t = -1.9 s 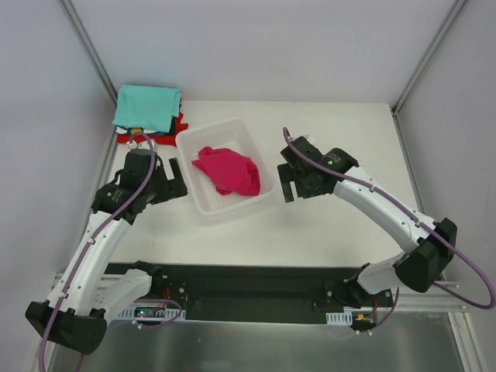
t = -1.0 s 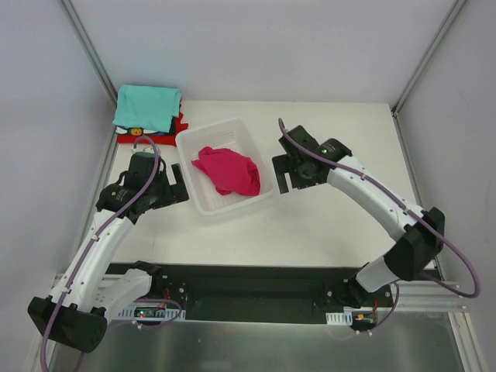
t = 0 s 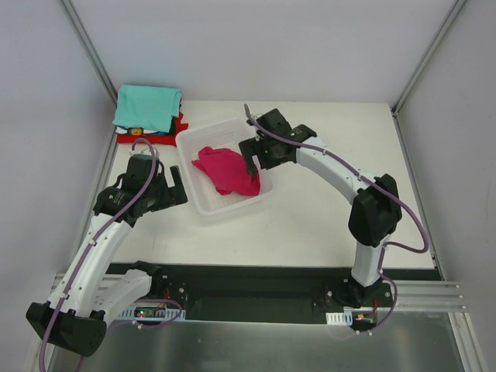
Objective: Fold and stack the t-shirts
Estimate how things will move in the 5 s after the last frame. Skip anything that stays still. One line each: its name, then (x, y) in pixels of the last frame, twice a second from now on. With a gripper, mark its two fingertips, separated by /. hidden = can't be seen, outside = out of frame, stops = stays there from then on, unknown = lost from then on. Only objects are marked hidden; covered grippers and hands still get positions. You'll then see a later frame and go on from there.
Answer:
white plastic basket: (226, 167) (224, 167) (223, 167) (229, 163) (266, 145) (304, 136) (334, 131) (347, 130) stops
magenta t-shirt: (229, 170) (228, 170) (227, 170) (232, 168) (267, 151) (306, 144) (336, 140) (346, 138) stops
robot's right gripper: (249, 172)/(272, 163) (247, 176)/(269, 166) (258, 183)/(271, 178) (267, 179)/(270, 178) (302, 165)/(305, 165) (337, 162)/(340, 163) (364, 163)/(366, 165) (357, 154)/(380, 166) (284, 140)/(308, 142) (258, 155)/(279, 155) (258, 148)/(280, 146)

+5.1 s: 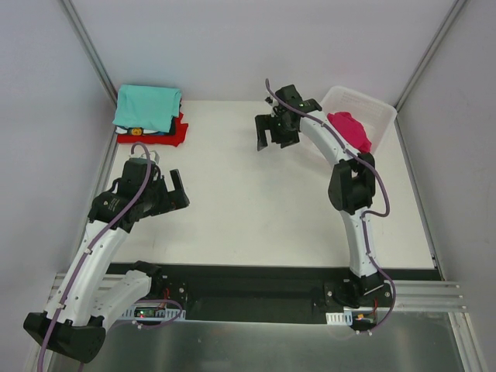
white plastic basket: (347, 130) (353, 129) (369, 127) (383, 128) (386, 128) stops
magenta t-shirt: (346, 138) (352, 136) (367, 135) (381, 136) (382, 135) (378, 135) (377, 135) (377, 135) (378, 134) (380, 131) (383, 128)
robot's left gripper: (159, 208)/(188, 200) (160, 208)/(188, 201) (161, 208)/(189, 201) (161, 208)/(189, 201) (163, 206)/(191, 199) (172, 191)/(199, 183) (173, 195)/(199, 187) (176, 195)/(202, 188) (178, 196)/(204, 189) stops
robot's right gripper: (260, 149)/(282, 146) (271, 147)/(294, 142) (294, 158)/(318, 157) (323, 156)/(348, 160) (312, 152)/(339, 157) (351, 133)/(379, 141) (372, 137)/(396, 146) (385, 143)/(405, 153) (382, 148)/(401, 158) (392, 145)/(392, 145) (394, 124)/(394, 124)

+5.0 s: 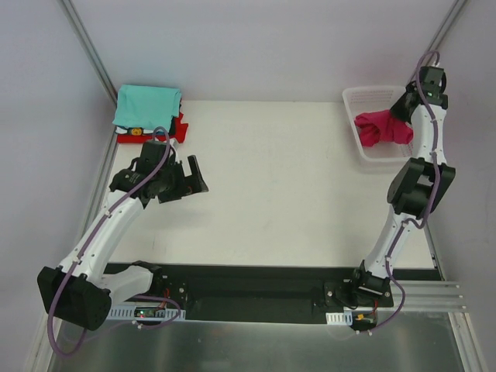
magenta t-shirt: (384, 128) (378, 82) (312, 144) (304, 194) (302, 207) stops
robot's left gripper: (182, 196)/(207, 188) (181, 198)/(207, 191) (182, 198)/(207, 191) (184, 199)/(209, 192) (186, 200)/(211, 193) (184, 206)/(210, 198) (184, 206)/(210, 199) (184, 207)/(210, 200) stops
robot's right gripper: (394, 115)/(394, 115) (399, 49)/(399, 49) (321, 103)/(321, 103) (318, 152)/(321, 153) (298, 180)/(305, 180) (285, 221)/(292, 220) (286, 218)/(293, 216) (303, 210)/(309, 209) (327, 209)/(333, 210) (320, 208)/(325, 209) (320, 205)/(325, 205)

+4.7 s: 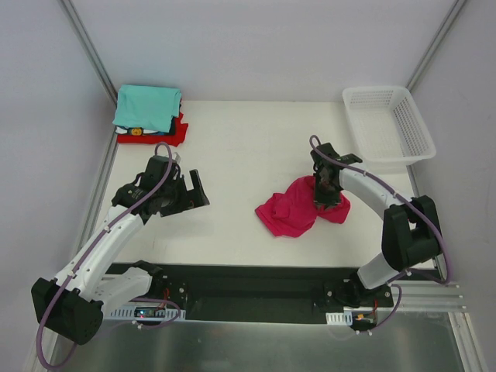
magenta t-shirt: (302, 207) (302, 207) (302, 207) (302, 207) (301, 204) (302, 202) (303, 199) (304, 184) (323, 158) (331, 163) (310, 172)
robot's left gripper: (182, 209)/(208, 202) (182, 210)/(208, 202) (182, 210)/(208, 203) (182, 210)/(208, 203) (181, 209)/(207, 202) (181, 209)/(208, 202) (189, 211)/(215, 205) (196, 213)/(222, 208) (200, 216)/(227, 211) stops
robot's right gripper: (319, 208)/(324, 208) (325, 203)/(329, 204) (322, 204)/(325, 205) (321, 209)/(324, 209) (318, 204)/(319, 204) (316, 191)/(316, 191) (326, 162)/(326, 162) (340, 122)/(340, 122) (371, 71)/(371, 71) (377, 68)/(377, 68) (265, 115)/(265, 115)

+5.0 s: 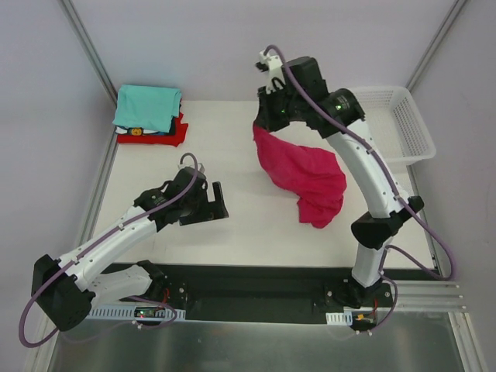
magenta t-shirt: (306, 173) (267, 182) (291, 227) (301, 226) (310, 223) (316, 219) (308, 199) (317, 138) (345, 166) (324, 157) (302, 146)
robot's left gripper: (200, 218)/(227, 213) (193, 218)/(219, 210) (195, 218)/(220, 211) (195, 218)/(220, 211) (195, 219)/(220, 212) (194, 219)/(220, 212) (201, 223)/(227, 218) (215, 226)/(241, 225) (220, 225)/(245, 225) stops
robot's right gripper: (258, 122)/(258, 122) (294, 124)/(294, 124) (316, 129)/(316, 129) (307, 135)/(307, 135) (364, 125)/(364, 125) (391, 132)/(391, 132) (302, 99)/(302, 99) (370, 63)/(370, 63) (385, 50)/(385, 50) (365, 54)/(365, 54) (351, 56)/(351, 56)

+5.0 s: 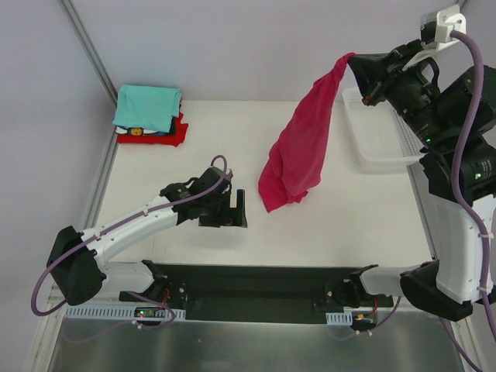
magenta t-shirt: (300, 143) (327, 179) (322, 182) (307, 143) (305, 137) (300, 176) (300, 191) (301, 193) stops
robot's left gripper: (221, 225)/(246, 225) (221, 225)/(246, 225) (221, 226)/(247, 226) (220, 225)/(246, 225) (220, 225)/(246, 225) (220, 226)/(246, 226) (222, 226)/(248, 226) (222, 226)/(248, 226) (226, 223)/(252, 224) (230, 221)/(256, 221) (230, 219)/(256, 220)
robot's right gripper: (351, 56)/(351, 56) (378, 83)/(378, 83) (355, 37)/(355, 37) (346, 42)/(346, 42) (340, 80)/(340, 80) (333, 133)/(333, 133) (348, 171)/(348, 171) (344, 211)/(344, 211) (334, 247)/(334, 247) (323, 250)/(335, 255) (330, 206)/(345, 210)

